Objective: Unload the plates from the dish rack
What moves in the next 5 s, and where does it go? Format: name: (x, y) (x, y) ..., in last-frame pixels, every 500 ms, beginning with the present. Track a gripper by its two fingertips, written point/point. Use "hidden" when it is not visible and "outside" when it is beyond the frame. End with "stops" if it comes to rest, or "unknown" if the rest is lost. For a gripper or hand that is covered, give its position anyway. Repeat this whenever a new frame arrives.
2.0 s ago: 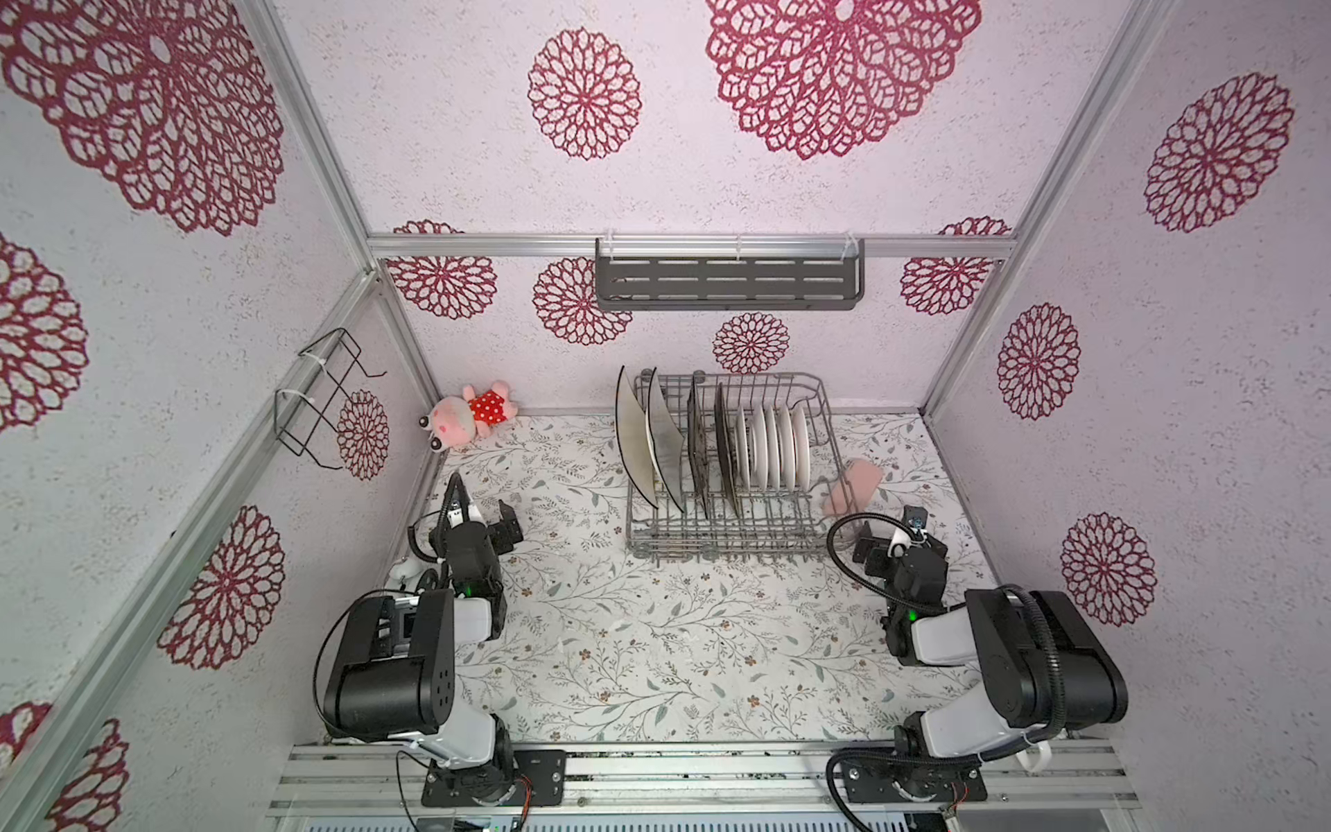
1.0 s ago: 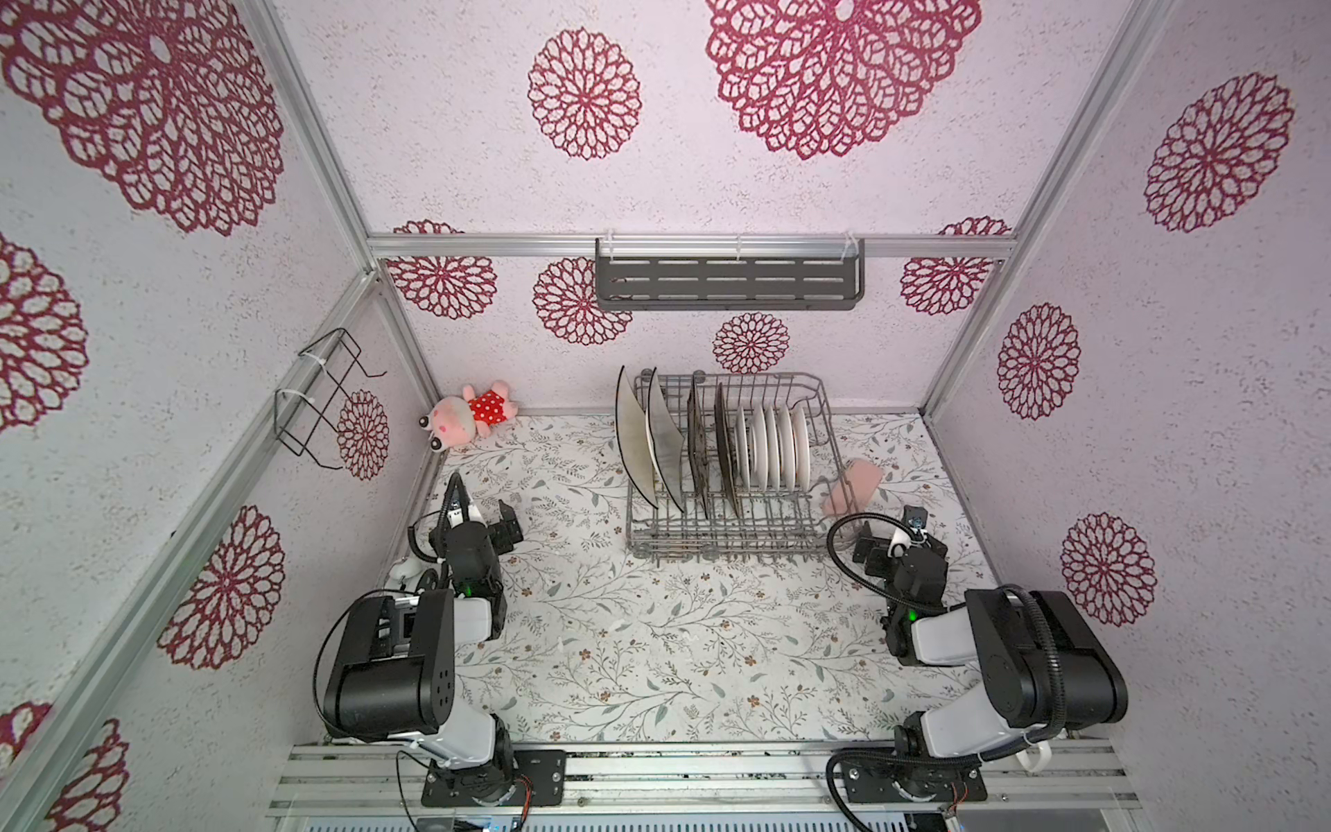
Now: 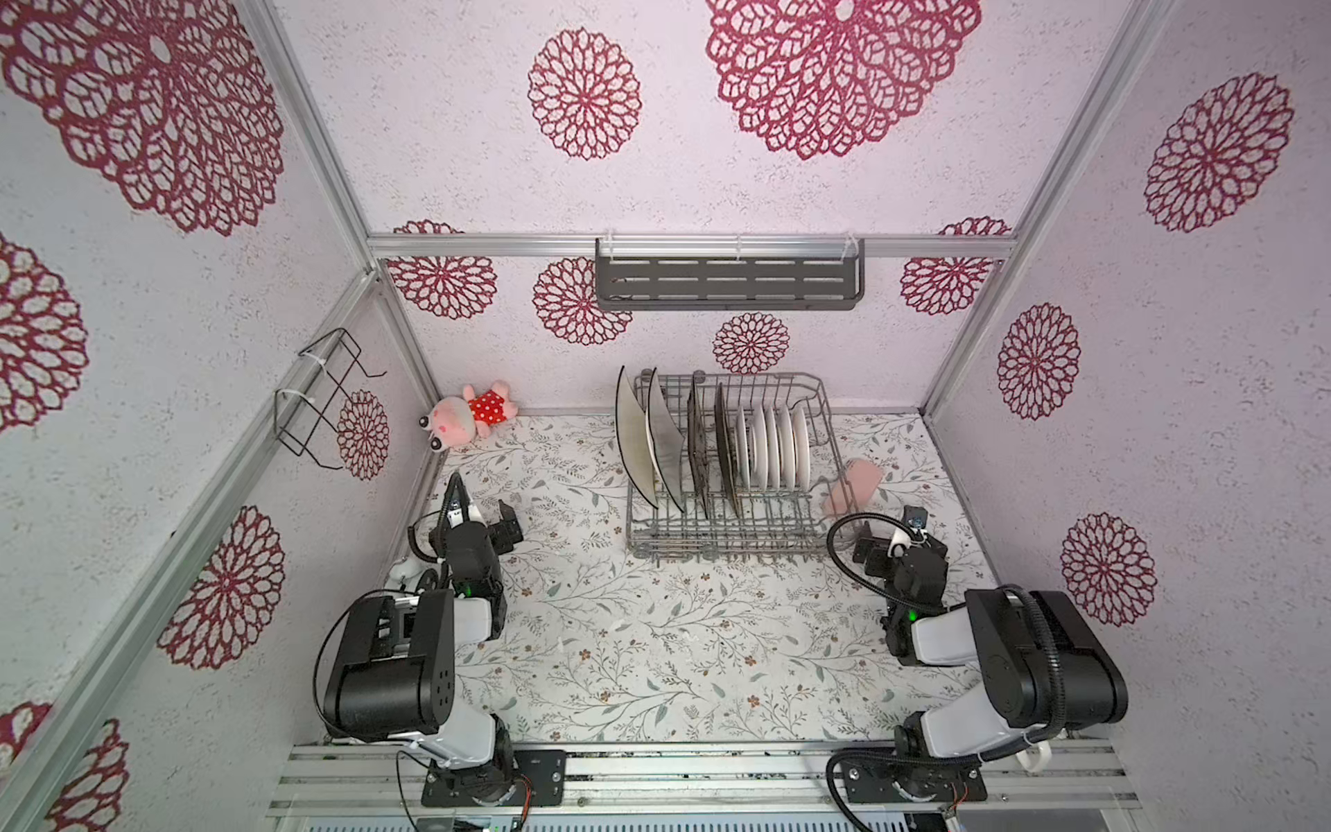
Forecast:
robot's left gripper: (445, 520)/(497, 503) (445, 521)/(497, 504) (494, 466)/(552, 461) (548, 433)/(604, 435) (573, 421)/(626, 421) (584, 425)/(634, 424) (594, 430)/(635, 429) (595, 413)/(631, 411) (591, 416)/(626, 418) (605, 418)/(626, 419) (607, 417)/(619, 417)
robot's right gripper: (864, 525)/(918, 533) (867, 520)/(917, 528) (867, 472)/(921, 473) (784, 481)/(826, 464) (729, 509)/(761, 485) (700, 519)/(728, 492) (687, 530)/(715, 502) (682, 537)/(709, 509) (677, 540)/(703, 513) stops

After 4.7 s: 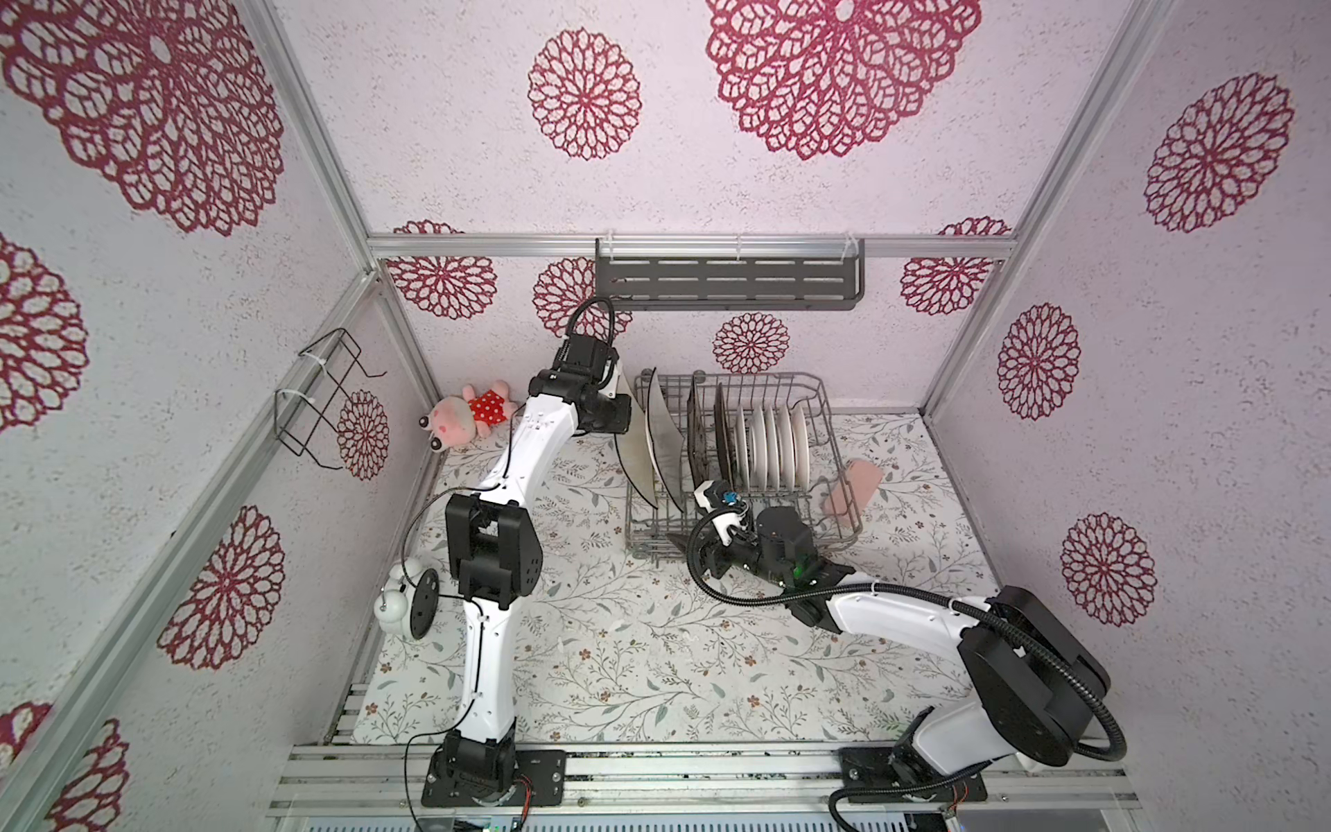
white square plate with black rim: (634, 437) (630, 437) (626, 437) (626, 437) (626, 440) (622, 424) (618, 408) (609, 403) (592, 414) (575, 432) (567, 447)
robot's left gripper: (609, 418)/(625, 419) (606, 417)/(617, 417) (607, 417)/(616, 417) (610, 415)/(618, 416) (614, 417)/(621, 417) (605, 400)/(613, 401) (594, 387)/(603, 388) (584, 380)/(593, 381) (565, 396)/(574, 397) (536, 420)/(545, 419) (526, 444)/(535, 442)
robot's right gripper: (669, 537)/(696, 510) (670, 536)/(697, 509) (674, 538)/(702, 512) (687, 546)/(717, 522) (704, 560)/(735, 538) (717, 569)/(745, 551) (723, 562)/(752, 546) (729, 555)/(758, 540) (734, 552)/(768, 536) (735, 546)/(775, 527) (734, 547)/(774, 526)

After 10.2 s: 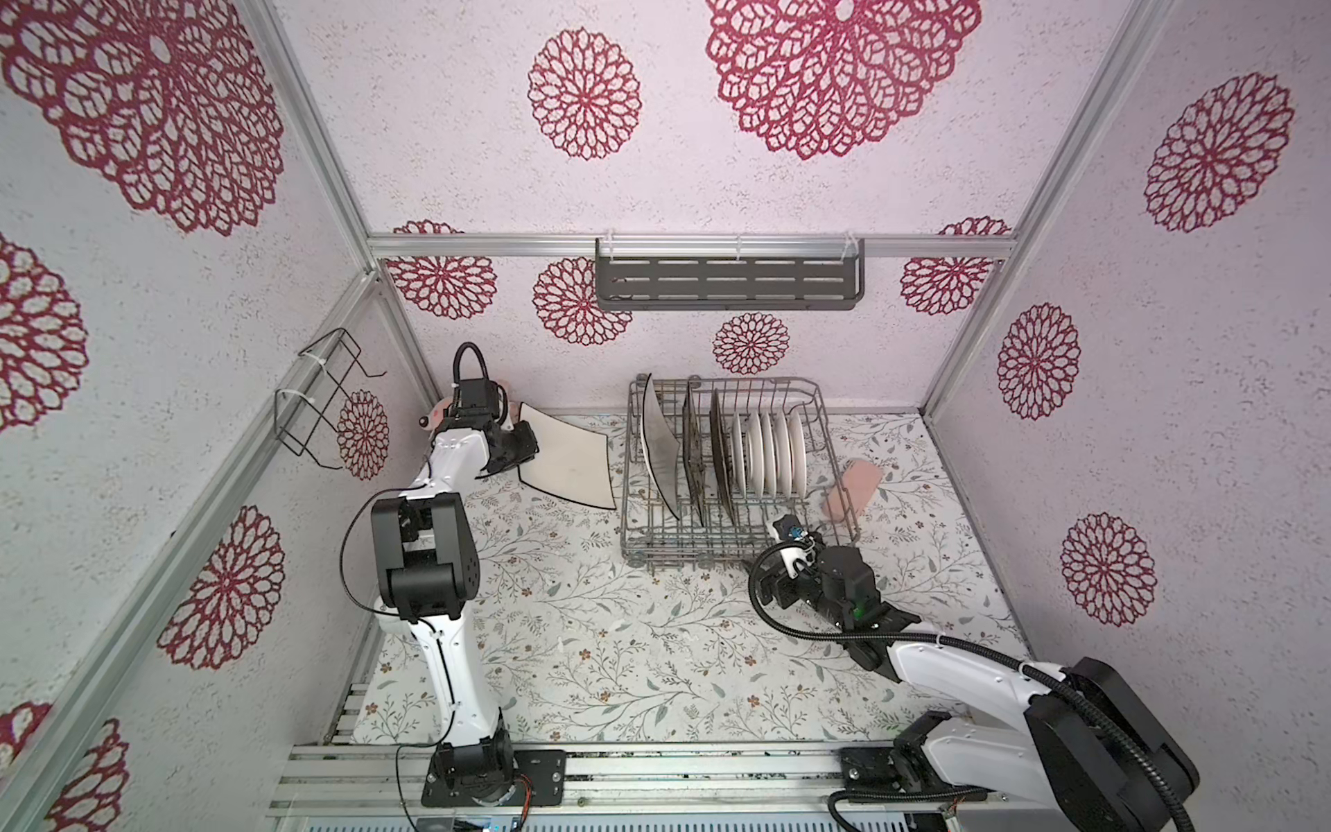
robot's left gripper: (521, 459)/(529, 455) (518, 463)/(527, 459) (517, 464)/(527, 460) (485, 520)/(493, 521) (477, 529)/(485, 531) (480, 528)/(490, 530) (483, 499)/(502, 501) (457, 457)/(490, 454) (460, 457)/(497, 452) (478, 456)/(518, 453) (504, 442)/(542, 444)
robot's right gripper: (744, 563)/(784, 537) (746, 566)/(787, 540) (738, 567)/(777, 536) (707, 558)/(743, 517) (707, 558)/(744, 516) (709, 562)/(744, 518) (694, 536)/(730, 490) (635, 532)/(671, 490) (625, 496)/(666, 462) (634, 485)/(672, 460) (641, 483)/(672, 464)

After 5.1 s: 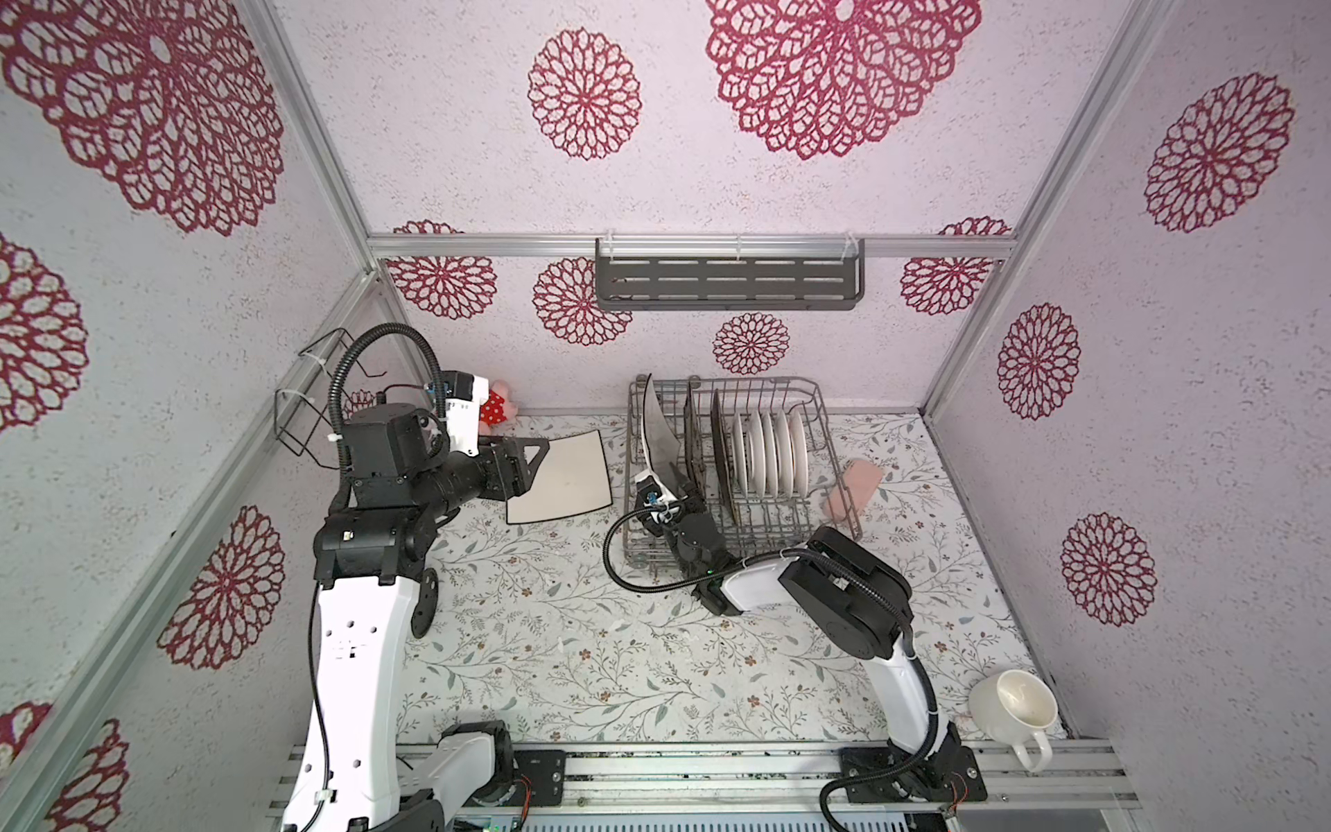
white square plate with black rim: (659, 445) (659, 445) (658, 444) (656, 443) (652, 441) (650, 441) (649, 437) (647, 400) (635, 398) (608, 423) (578, 454)
robot's left gripper: (508, 441)/(545, 444) (516, 438)/(552, 444) (519, 442)/(555, 448) (516, 446)/(553, 451) (505, 446)/(545, 450) (503, 446)/(544, 449) (502, 441)/(542, 443) (503, 440)/(543, 441) (496, 437)/(535, 436) (484, 436)/(508, 427) (481, 458)/(510, 453)
robot's right gripper: (642, 481)/(672, 464) (646, 473)/(667, 462) (650, 468)/(659, 463) (645, 472)/(650, 468) (641, 474)/(646, 470) (638, 472)/(643, 468) (636, 469)/(641, 465) (629, 411)/(633, 408) (621, 413)/(625, 410) (586, 421)/(589, 417) (557, 492)/(557, 489)

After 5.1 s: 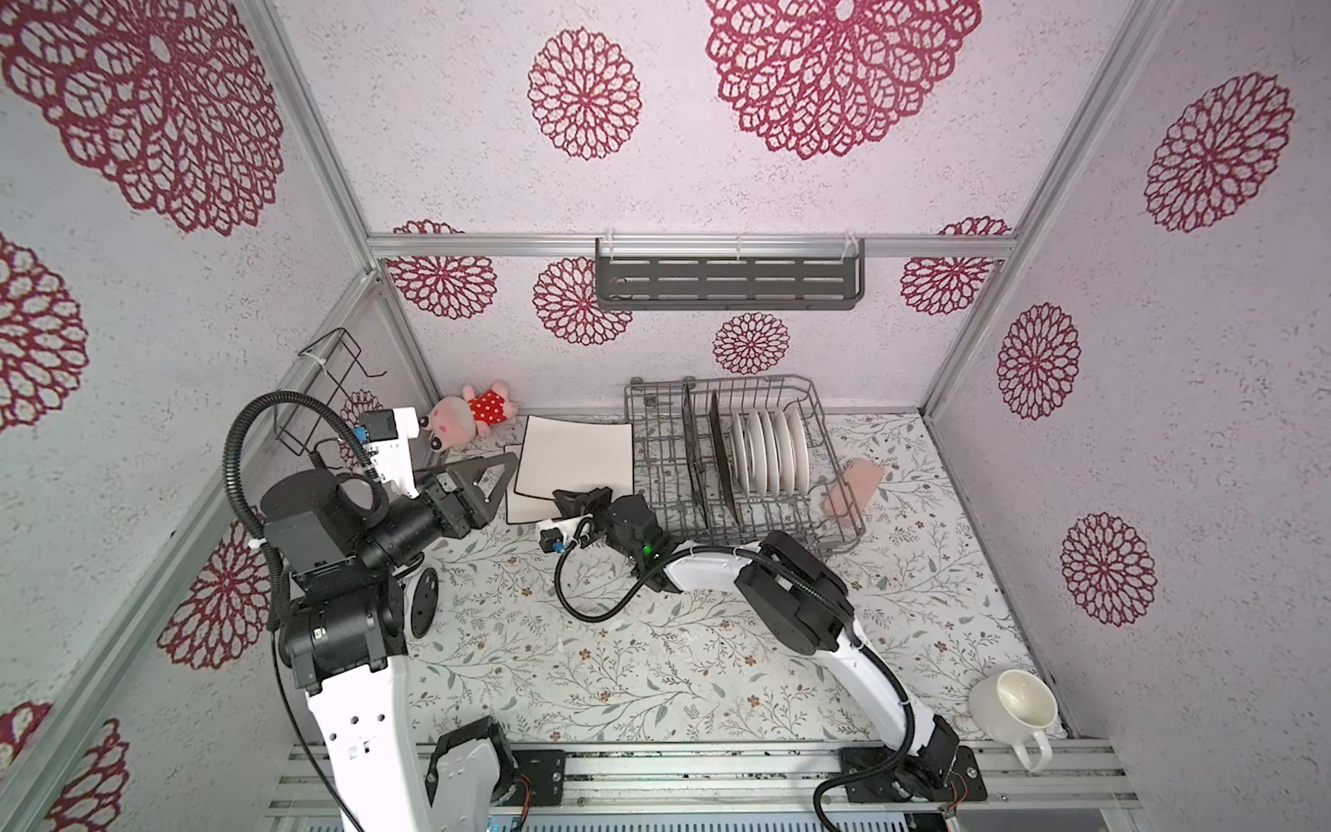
white square plate with black rim: (574, 458) (562, 474) (562, 466) (558, 469) (549, 471) (543, 474) (540, 477) (537, 480) (543, 479) (549, 478) (553, 483)
robot's left gripper: (482, 461)/(512, 458) (495, 463)/(527, 462) (507, 478)/(545, 484) (508, 489)/(549, 500) (511, 509)/(556, 528) (514, 522)/(559, 545) (514, 532)/(561, 558) stops
robot's right gripper: (554, 493)/(554, 490) (546, 504)/(545, 501) (546, 500)/(546, 497) (538, 506)/(537, 503) (532, 502)/(532, 499) (507, 524)/(507, 521) (519, 524)/(518, 521) (520, 505)/(517, 494) (526, 505)/(522, 491) (533, 516)/(526, 497) (540, 524)/(531, 501)

